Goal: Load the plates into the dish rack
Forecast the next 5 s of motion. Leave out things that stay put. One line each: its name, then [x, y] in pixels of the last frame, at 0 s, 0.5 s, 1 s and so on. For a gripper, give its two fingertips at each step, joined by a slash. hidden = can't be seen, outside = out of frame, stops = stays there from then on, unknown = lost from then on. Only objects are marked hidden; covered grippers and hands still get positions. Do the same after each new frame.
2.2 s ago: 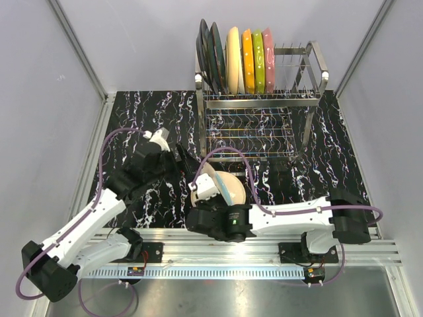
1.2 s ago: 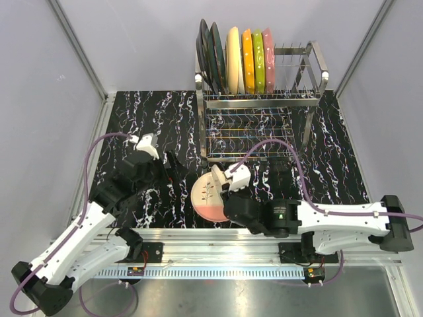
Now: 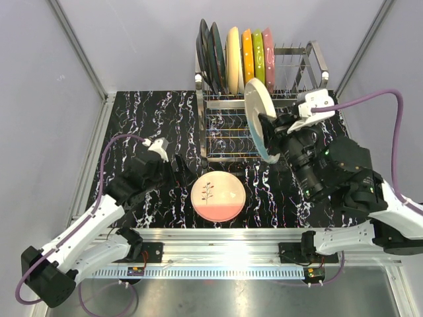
cream and light blue plate: [262, 121] [283, 91] [306, 59] [295, 56] [285, 53] [281, 58] [280, 59] [278, 59] stops
robot's left gripper: [175, 179]/[195, 176] [176, 180]/[196, 177] [177, 181]/[196, 178] [177, 182]/[197, 179] [175, 183]/[196, 181] [175, 184]/[196, 182] [175, 184]/[196, 182] [175, 184]/[196, 182] [175, 184]/[196, 182] [175, 195]/[195, 192] [179, 201]/[197, 197]
robot's right gripper: [262, 112]/[266, 111] [278, 69]/[283, 69] [303, 35]/[308, 35] [285, 28]/[289, 27] [283, 30]/[286, 30] [277, 38]/[280, 38] [275, 40]/[280, 40] [272, 39]/[283, 39] [274, 33]/[288, 33] [280, 66]/[290, 62] [245, 141]/[249, 138]

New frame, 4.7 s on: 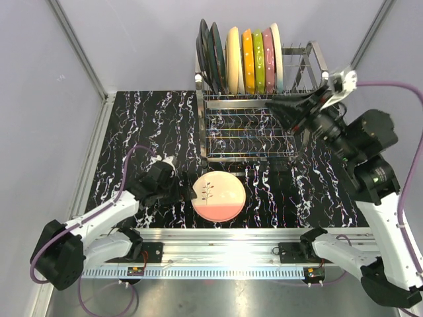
cream and pink plate with twig motif: [218, 196] [218, 196] [218, 196] [216, 195] [215, 194] [213, 193] [213, 192] [213, 191] [209, 182] [201, 163] [257, 63]
robot's left gripper: [177, 199]/[196, 196] [184, 198]/[200, 195] [192, 198]/[197, 197] [194, 198]/[194, 198] [189, 195]/[189, 195] [187, 193]/[187, 193] [188, 189]/[188, 189] [184, 177]/[199, 175] [160, 159]/[183, 155] [140, 152]/[165, 150] [141, 156]/[166, 154]
robot's right gripper: [266, 101]/[272, 97] [240, 163]/[243, 160] [236, 190]/[238, 188] [224, 206]/[232, 200] [202, 218]/[217, 204] [193, 219]/[208, 203] [203, 210]/[212, 202] [209, 201]/[211, 199] [206, 206]/[208, 204] [207, 186]/[210, 184] [254, 81]/[258, 79]

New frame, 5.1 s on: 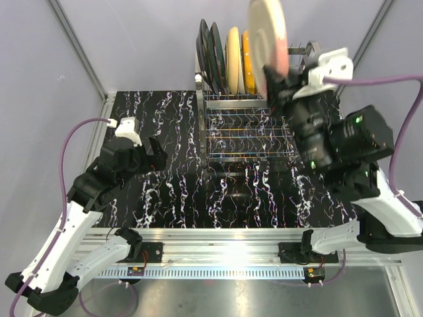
cream and pink plate with twig motif: [268, 45] [312, 30] [305, 47] [297, 49] [296, 43] [293, 49] [291, 54] [289, 57] [286, 58] stops
robot's left gripper: [141, 156]/[166, 154] [140, 157]/[165, 155] [137, 162]/[163, 162] stops
robot's right gripper: [267, 64]/[272, 62] [307, 36]/[311, 35] [306, 49]/[310, 49] [297, 52]/[300, 51] [298, 42]/[301, 41] [291, 52]/[294, 51] [290, 54]/[293, 54] [286, 59]/[289, 59] [282, 61]/[288, 60] [282, 62]/[292, 60] [278, 59]/[293, 57]

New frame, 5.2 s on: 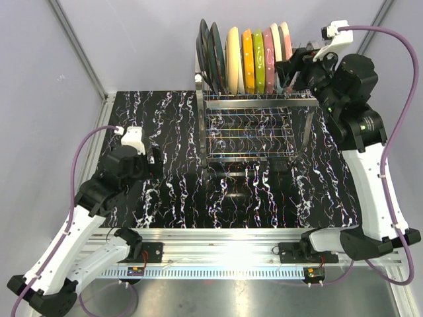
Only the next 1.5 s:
robot's left gripper: [136, 161]/[162, 162] [124, 152]/[151, 152] [118, 164]/[145, 163] [122, 164]/[149, 163]
robot's right gripper: [276, 63]/[295, 60] [274, 137]/[297, 134] [288, 165]/[310, 170] [302, 162]/[323, 172]

